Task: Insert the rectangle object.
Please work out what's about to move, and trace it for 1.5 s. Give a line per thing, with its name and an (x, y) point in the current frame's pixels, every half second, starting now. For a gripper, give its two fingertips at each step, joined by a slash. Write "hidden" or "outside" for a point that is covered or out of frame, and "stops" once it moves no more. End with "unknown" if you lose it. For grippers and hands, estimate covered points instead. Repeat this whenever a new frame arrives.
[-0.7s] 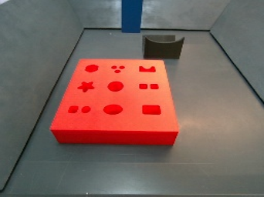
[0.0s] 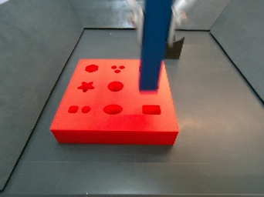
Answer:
blue rectangular block: (155, 40) (161, 66) (159, 72) (158, 74)
robot gripper: (140, 44)/(170, 46) (147, 69)/(175, 70) (146, 75)/(173, 75) (145, 76)/(171, 76)

